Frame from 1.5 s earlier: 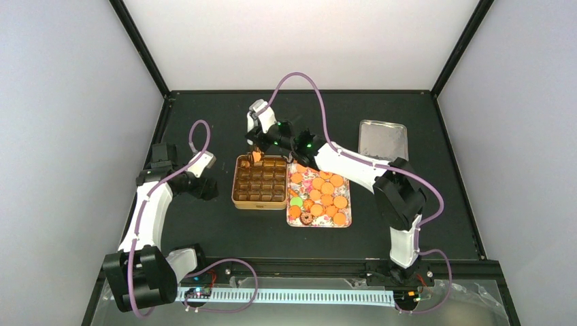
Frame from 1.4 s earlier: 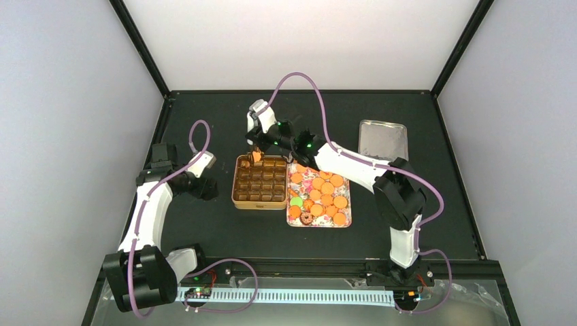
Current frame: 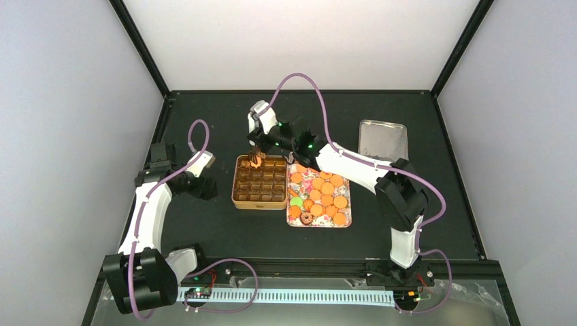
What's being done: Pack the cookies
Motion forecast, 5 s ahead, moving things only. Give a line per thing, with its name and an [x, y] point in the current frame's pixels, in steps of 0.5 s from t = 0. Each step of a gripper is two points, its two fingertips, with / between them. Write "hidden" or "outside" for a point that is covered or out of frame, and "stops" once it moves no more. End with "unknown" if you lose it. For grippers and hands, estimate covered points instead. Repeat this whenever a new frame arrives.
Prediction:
orange swirl cookie: [256, 162] [256, 163] [256, 163] [256, 163] [256, 163] [256, 163] [255, 164] [252, 165] [248, 168] stops

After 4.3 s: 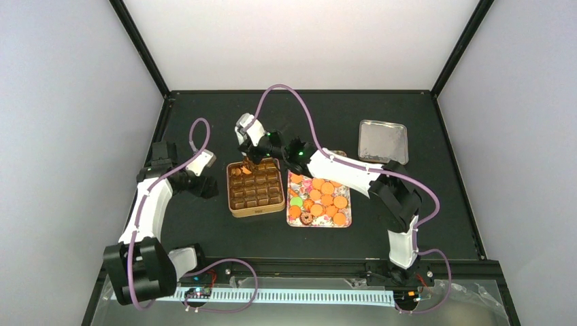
orange leaf-shaped cookie: [293, 193] [293, 193] [293, 193] [293, 193] [293, 193] [293, 192] [298, 191] [300, 185] [296, 175] [287, 166] [272, 159]
left gripper: [217, 185]/[215, 195] [217, 181]/[214, 192] [217, 180]/[214, 191] [222, 179]/[217, 190] [228, 178]/[222, 188] [231, 175]/[225, 185] [228, 177]/[223, 187] [227, 177]/[221, 187] stops
right gripper: [246, 169]/[253, 167] [247, 171]/[254, 169] [245, 169]/[253, 167] [250, 168]/[258, 167] [270, 176]/[277, 175] [290, 192]/[297, 192] [295, 192]/[302, 191] [296, 187]/[303, 185] [293, 177]/[300, 175] [284, 170]/[290, 168] [269, 162]/[276, 160]

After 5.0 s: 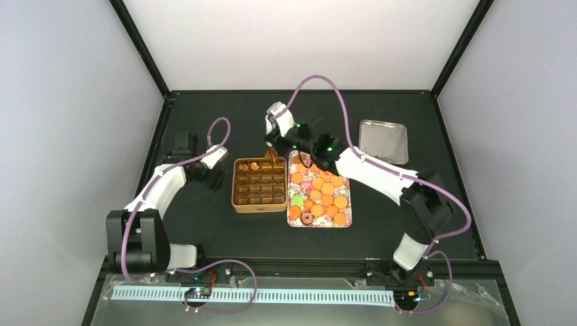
round orange cookie: [316, 209] [316, 209] [316, 209] [316, 209] [316, 209] [316, 209] [317, 208] [317, 203] [316, 198] [294, 175] [276, 158]
left gripper: [224, 180]/[218, 189] [224, 180]/[218, 189] [223, 180]/[218, 189] [223, 181]/[217, 191] [222, 183]/[216, 193] [221, 193]/[214, 202] [222, 188]/[215, 199] [223, 188]/[217, 199] [224, 187]/[218, 198] [223, 191]/[217, 201] [223, 194]/[216, 204]
right gripper: [270, 162]/[277, 160] [262, 163]/[270, 162] [263, 166]/[271, 164] [288, 173]/[295, 172] [293, 206]/[302, 207] [302, 211]/[311, 210] [312, 207]/[320, 205] [312, 204]/[321, 202] [313, 201]/[321, 199] [290, 178]/[298, 176] [272, 160]/[281, 158]

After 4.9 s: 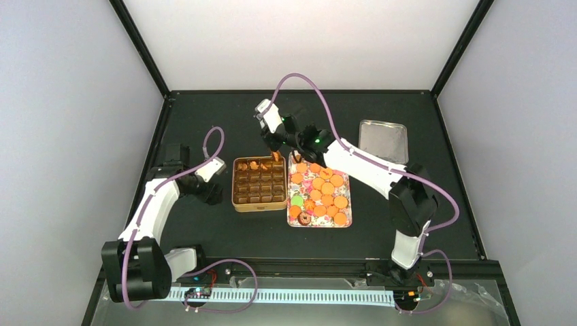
round orange cookie: [315, 195] [315, 195] [315, 195] [315, 194] [317, 193] [317, 192] [312, 182] [306, 169] [277, 162] [258, 168] [243, 173]
left gripper: [223, 194]/[216, 204] [223, 194]/[216, 204] [223, 194]/[216, 204] [223, 194]/[216, 204] [223, 193]/[216, 203] [222, 191]/[216, 201] [221, 190]/[216, 200] [221, 188]/[215, 199] [215, 186]/[212, 197] [210, 186]/[208, 197] [206, 186]/[205, 196]
right gripper: [272, 159]/[280, 158] [273, 163]/[281, 160] [272, 159]/[280, 159] [303, 176]/[310, 174] [314, 194]/[322, 193] [313, 194]/[321, 192] [308, 184]/[316, 182] [302, 172]/[310, 169] [274, 164]/[282, 162] [254, 170]/[262, 167] [244, 173]/[252, 171]

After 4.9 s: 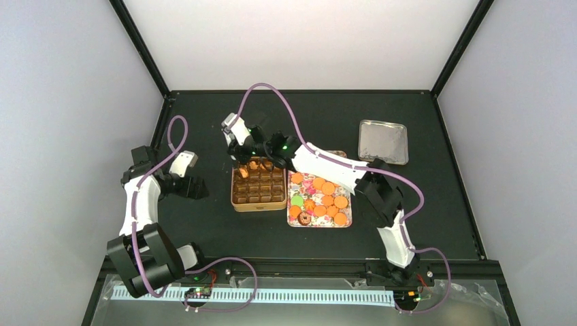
right gripper: [240, 174]/[248, 171] [255, 172]/[262, 170] [269, 172]/[277, 170] [283, 185]/[291, 183] [297, 199]/[305, 197] [304, 198]/[312, 196] [308, 189]/[315, 188] [308, 192]/[316, 190] [308, 200]/[316, 198] stops

